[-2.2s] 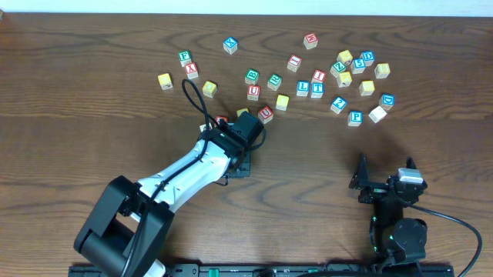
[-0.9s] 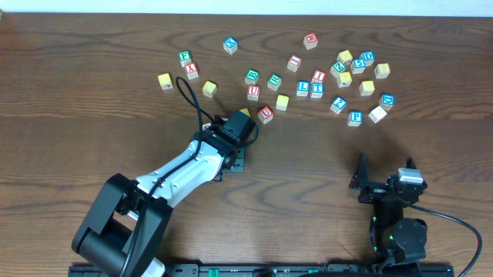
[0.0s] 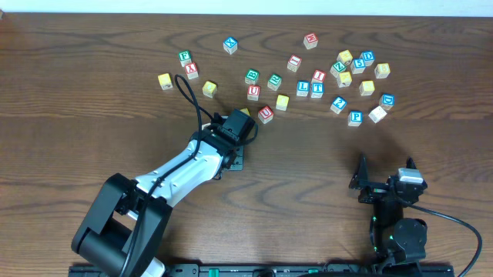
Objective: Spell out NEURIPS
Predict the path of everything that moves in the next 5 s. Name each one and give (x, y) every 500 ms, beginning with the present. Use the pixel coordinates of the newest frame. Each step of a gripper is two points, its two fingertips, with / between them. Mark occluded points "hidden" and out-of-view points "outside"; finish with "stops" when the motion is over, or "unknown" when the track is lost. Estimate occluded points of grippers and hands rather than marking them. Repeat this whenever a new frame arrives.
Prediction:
left gripper: (216, 158)/(230, 158) (216, 158)/(229, 158) (216, 158)/(230, 158) (216, 158)/(230, 158) (216, 158)/(230, 158) (214, 158)/(232, 158) (214, 156)/(233, 156) (213, 156)/(232, 156) (211, 155)/(231, 155) (213, 155)/(233, 154) (221, 148)/(241, 145)

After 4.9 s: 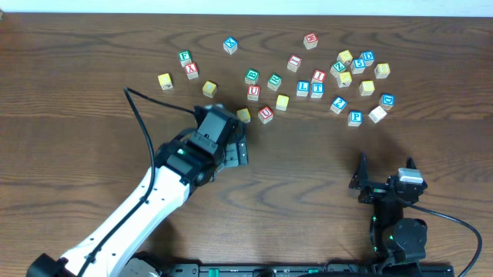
left gripper: (216, 155)/(236, 152) (244, 122)/(263, 118) (274, 119)/(293, 116) (271, 119)/(290, 112) (267, 118)/(285, 109) (265, 117)/(282, 107) (264, 117)/(282, 107) (261, 118)/(279, 108) (257, 117)/(274, 106) stops

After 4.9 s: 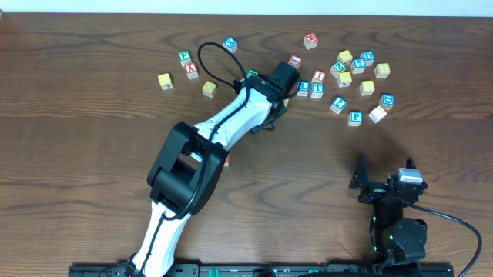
left gripper: (257, 118)/(274, 107) (257, 119)/(273, 109) (258, 118)/(272, 110) (260, 118)/(272, 112) (255, 125)/(268, 123) (254, 143)/(267, 144) (251, 163)/(264, 165) (248, 163)/(261, 165) (244, 163)/(257, 164) (236, 158)/(249, 158) (231, 158)/(244, 158)

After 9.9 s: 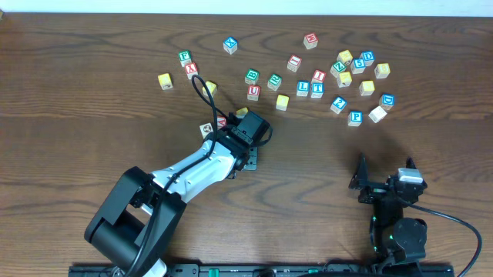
left gripper: (229, 158)/(246, 158) (230, 152)/(249, 152) (231, 149)/(250, 149) (233, 156)/(252, 157) (243, 163)/(260, 164) (244, 164)/(260, 166) (242, 161)/(257, 163) stops

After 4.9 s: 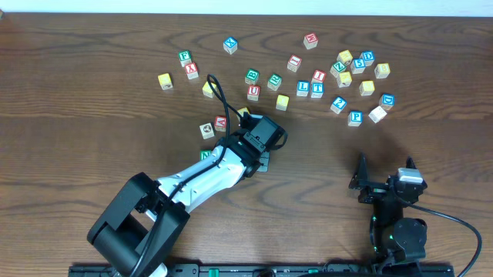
left gripper: (241, 159)/(257, 161) (240, 159)/(256, 161) (239, 161)/(254, 162) (238, 161)/(253, 163) (238, 161)/(253, 163) (236, 170)/(251, 172) stops

